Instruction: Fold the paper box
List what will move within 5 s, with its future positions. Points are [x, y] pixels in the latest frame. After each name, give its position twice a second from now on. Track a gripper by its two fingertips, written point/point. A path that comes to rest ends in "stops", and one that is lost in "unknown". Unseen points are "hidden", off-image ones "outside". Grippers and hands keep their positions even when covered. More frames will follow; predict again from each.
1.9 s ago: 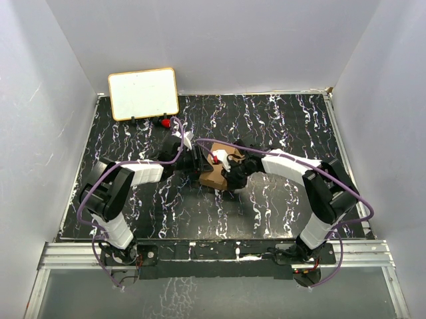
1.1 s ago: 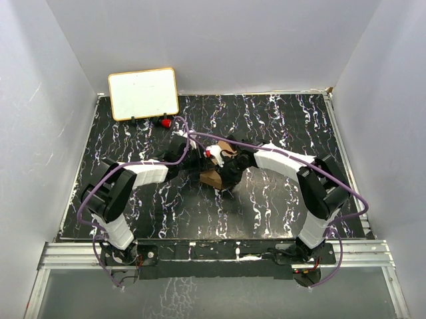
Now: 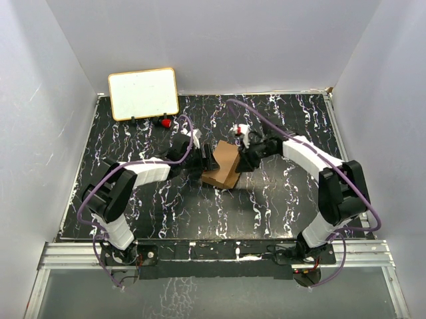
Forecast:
brown cardboard box: [222, 165] [227, 165] [233, 168] [236, 177] stops
robot's left gripper: [206, 169]/[219, 167] [215, 159]/[225, 160] [230, 153]/[236, 159] [233, 149]/[239, 163] [201, 168]/[209, 169] [204, 172]/[212, 171] [209, 155]/[217, 155] [208, 138]/[216, 159] [221, 168]/[220, 193] [219, 165]/[224, 190] [213, 167]/[219, 192]
robot's right gripper: [235, 171]/[236, 168] [258, 158]/[260, 156] [266, 152]/[269, 150] [263, 156]/[265, 154] [262, 160]/[263, 159] [258, 172]/[259, 170] [259, 181]/[260, 178] [260, 182]/[261, 177] [274, 155]/[275, 154] [266, 159]/[267, 158] [263, 161]/[264, 160]

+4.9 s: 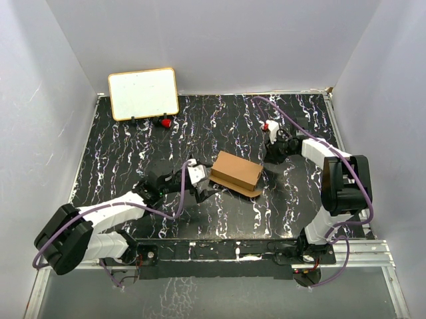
brown cardboard box: [236, 173] [236, 174] [236, 174] [236, 174] [232, 176] [229, 176] [222, 176] stops
robot's left gripper: [213, 166]/[220, 191] [215, 171]/[217, 195] [221, 177]/[218, 200] [225, 171]/[222, 193] [224, 172]/[220, 194] [224, 173]/[220, 194] [225, 172]/[223, 193] [219, 169]/[218, 193] [214, 174]/[211, 196] stops
robot's right gripper: [264, 161]/[265, 160] [261, 164]/[261, 163] [258, 169]/[259, 168] [254, 169]/[254, 168] [245, 170]/[245, 169] [235, 162]/[236, 161] [221, 159]/[221, 158] [242, 158]/[243, 152] [247, 187]/[244, 171] [249, 198]/[243, 187] [245, 201]/[241, 195]

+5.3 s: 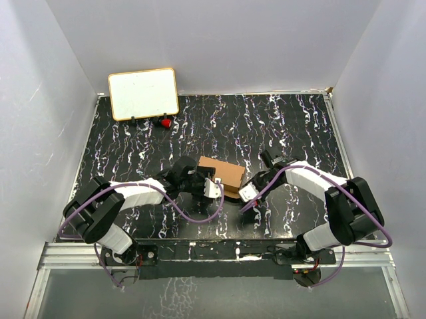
robot's right gripper: [245, 198]/[242, 193] [242, 196]/[241, 196] [238, 199]/[238, 199] [235, 201]/[235, 201] [233, 201]/[232, 200] [232, 201]/[231, 200] [231, 200]/[231, 200] [232, 199]/[231, 199] [234, 196]/[233, 196] [236, 195]/[233, 192] [242, 187]/[236, 179]

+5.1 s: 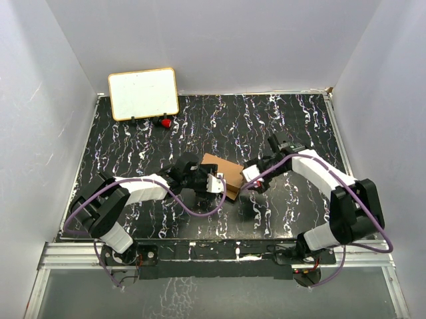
robot's left gripper: [217, 174]/[216, 191] [217, 173]/[216, 194] [217, 173]/[217, 197] [228, 183]/[227, 207] [235, 182]/[234, 206] [237, 183]/[238, 200] [240, 186]/[240, 191] [237, 172]/[243, 195] [199, 159]/[214, 157] [191, 180]/[204, 169] [196, 178]/[205, 168]
robot's right gripper: [246, 190]/[240, 176] [247, 180]/[249, 163] [245, 168]/[251, 164] [243, 168]/[248, 168] stops

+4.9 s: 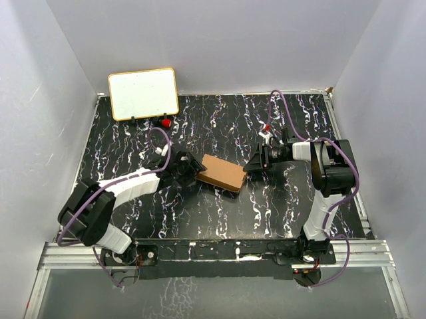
robot's left gripper: [195, 178]/[205, 168] [198, 175]/[202, 171] [200, 171]/[202, 169] [199, 177]/[210, 171] [227, 192]/[227, 192] [234, 190]/[235, 190] [236, 189]/[237, 188] [239, 188]/[240, 187] [243, 174]/[245, 173] [210, 173]/[224, 170] [195, 175]/[204, 168]
robot's right gripper: [243, 169]/[246, 170] [243, 169]/[246, 170] [244, 169]/[247, 170] [244, 169]/[247, 170] [243, 169]/[246, 170] [243, 169]/[246, 170] [242, 167]/[245, 168] [240, 168]/[243, 169] [240, 169]/[243, 169] [241, 168]/[244, 169] [246, 159]/[250, 154]

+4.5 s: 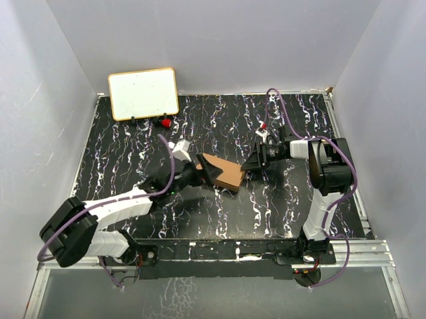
brown cardboard box: [220, 172] [220, 172] [220, 172] [224, 170] [226, 169] [227, 168] [227, 167] [214, 159] [183, 151] [165, 162] [170, 169]
robot's left gripper: [208, 173]/[222, 170] [195, 175]/[204, 169] [197, 186]/[205, 178] [199, 188]/[209, 178] [207, 183]/[215, 172] [211, 175]/[217, 164] [214, 170]/[218, 163] [205, 162]/[211, 156] [174, 131]/[186, 131] [161, 148]/[171, 155] [163, 155]/[179, 170]
robot's right gripper: [241, 168]/[244, 169] [245, 158]/[249, 153] [235, 164]/[240, 162] [240, 166]/[242, 167] [242, 165]/[244, 166] [242, 164]/[243, 167] [242, 164]/[244, 167] [252, 157]/[255, 159] [258, 152]/[261, 154] stops

